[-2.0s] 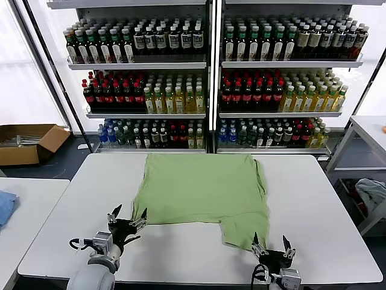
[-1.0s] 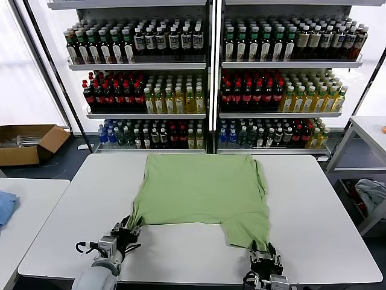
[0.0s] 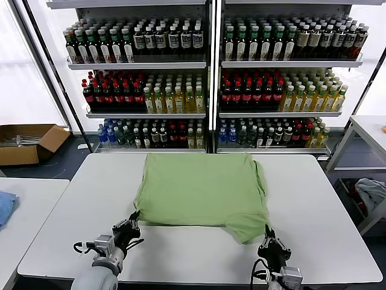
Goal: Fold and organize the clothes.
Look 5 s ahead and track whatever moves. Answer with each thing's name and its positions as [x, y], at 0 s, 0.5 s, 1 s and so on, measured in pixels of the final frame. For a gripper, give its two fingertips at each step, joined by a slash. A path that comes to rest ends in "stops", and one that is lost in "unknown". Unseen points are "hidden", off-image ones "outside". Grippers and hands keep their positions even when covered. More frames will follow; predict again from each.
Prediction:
green polo shirt: [204, 192] [203, 185] [202, 178] [202, 175] [202, 175] [202, 175] [203, 176] [204, 176] [206, 178] [207, 193] [209, 203]
robot's left gripper: [138, 207]/[139, 207] [141, 179]/[142, 179] [149, 170]/[150, 170] [146, 168]/[152, 168] [134, 171]/[153, 171] [131, 177]/[152, 178] [135, 185]/[150, 186] [144, 192]/[147, 192] [144, 196]/[145, 196] [139, 210]/[141, 211] [133, 244]/[142, 246]
robot's right gripper: [271, 212]/[269, 212] [269, 182]/[267, 182] [259, 169]/[257, 169] [256, 163]/[246, 162] [274, 166]/[252, 164] [280, 184]/[257, 181] [273, 194]/[256, 192] [264, 198]/[260, 198] [267, 200]/[265, 200] [277, 229]/[275, 228] [293, 252]/[281, 250]

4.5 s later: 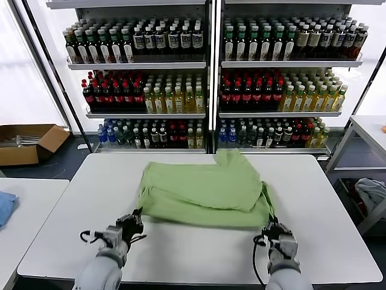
green polo shirt: [207, 193] [209, 203] [210, 214] [211, 221] [211, 221] [211, 221] [210, 221] [208, 221] [207, 221] [207, 219] [207, 216]
robot's left gripper: [139, 210]/[141, 211] [133, 244]/[142, 246] [121, 211]/[146, 215] [134, 169]/[156, 174] [135, 173]/[155, 177] [136, 179]/[155, 183] [137, 182]/[154, 185] [143, 187]/[149, 188] [148, 188]/[149, 188] [152, 178]/[153, 178] [146, 172]/[148, 172]
robot's right gripper: [277, 229]/[275, 228] [293, 252]/[281, 250] [312, 197]/[284, 195] [287, 156]/[263, 159] [268, 153]/[248, 155] [254, 160]/[235, 162] [250, 166]/[232, 168] [248, 173]/[239, 174] [245, 175]/[244, 175] [247, 159]/[245, 160] [253, 158]/[251, 158]

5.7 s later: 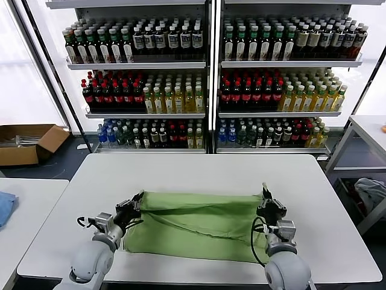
green polo shirt: [202, 227] [203, 229] [205, 232] [206, 234] [206, 234] [206, 234] [205, 234] [187, 230] [124, 223] [101, 219] [122, 219]
robot's left gripper: [142, 194]/[143, 194] [145, 208]/[147, 209] [142, 213]/[146, 214] [134, 200]/[152, 204] [121, 212]/[144, 214] [124, 218]/[143, 217] [133, 223]/[139, 223] [126, 220]/[128, 220] [43, 200]/[45, 200] [58, 191]/[60, 191] [123, 196]/[125, 197]
robot's right gripper: [270, 194]/[268, 194] [273, 214]/[271, 214] [272, 226]/[269, 226] [291, 215]/[272, 213] [299, 205]/[269, 202] [297, 205]/[267, 202] [298, 201]/[268, 199] [299, 198]/[269, 196] [295, 197]/[265, 195] [298, 200]/[268, 197] [301, 205]/[271, 202]

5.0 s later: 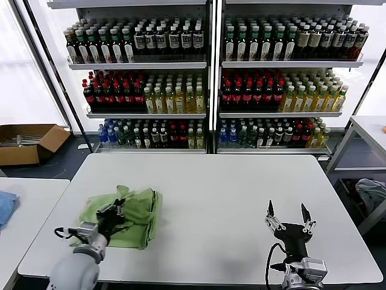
green polo shirt: [122, 219] [127, 219] [131, 220] [132, 220] [132, 220] [132, 220] [133, 220] [133, 219] [100, 211] [53, 199] [124, 203]
robot's left gripper: [123, 196]/[125, 197] [155, 205]/[157, 205] [172, 217]/[186, 219] [134, 187]/[157, 187] [91, 198]/[114, 196] [93, 203]/[115, 202] [101, 212]/[115, 211] [108, 212]/[110, 212] [68, 197]/[70, 197] [33, 176]/[34, 176] [152, 198]/[154, 199]
robot's right gripper: [301, 205]/[271, 202] [298, 210]/[268, 207] [292, 210]/[263, 207] [284, 207]/[256, 205] [281, 204]/[252, 202] [278, 206]/[251, 205] [278, 206]/[250, 204] [280, 204]/[252, 203] [279, 203]/[251, 202] [279, 203]/[252, 201] [291, 210]/[262, 207]

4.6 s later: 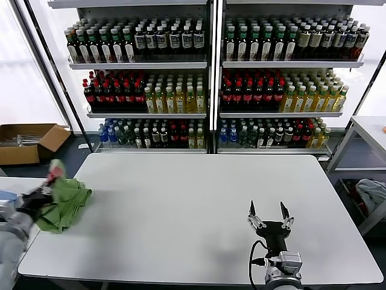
green polo shirt: [62, 201] [140, 204] [159, 208] [170, 211] [170, 211] [170, 211] [171, 210] [190, 207] [220, 201] [227, 200] [227, 200]
robot's left gripper: [52, 178]/[53, 178] [165, 199]/[167, 199] [191, 190]/[202, 192] [173, 184]/[196, 187] [129, 183]/[153, 184] [114, 186]/[139, 186] [113, 188]/[137, 187] [112, 187]/[137, 186] [116, 188]/[141, 187] [124, 194]/[149, 193] [123, 196]/[148, 196]
robot's right gripper: [281, 204]/[253, 202] [291, 211]/[263, 208] [284, 214]/[256, 211] [255, 210]/[231, 207] [218, 204]/[198, 202] [208, 208]/[192, 206] [203, 214]/[196, 213] [218, 206]/[217, 206] [261, 192]/[255, 192] [262, 183]/[242, 185] [255, 197]/[233, 195]

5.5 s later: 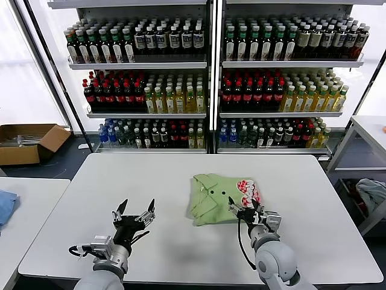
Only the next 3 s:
robot's left gripper: [128, 200]/[154, 200] [132, 202]/[157, 202] [134, 204]/[158, 204] [131, 201]/[156, 201] [125, 191]/[150, 191] [120, 192]/[145, 192] [119, 189]/[144, 188]
robot's right gripper: [251, 200]/[230, 198] [256, 204]/[234, 202] [258, 216]/[236, 212] [269, 202]/[245, 199] [303, 186]/[275, 187] [307, 183]/[279, 185] [308, 184]/[280, 186]

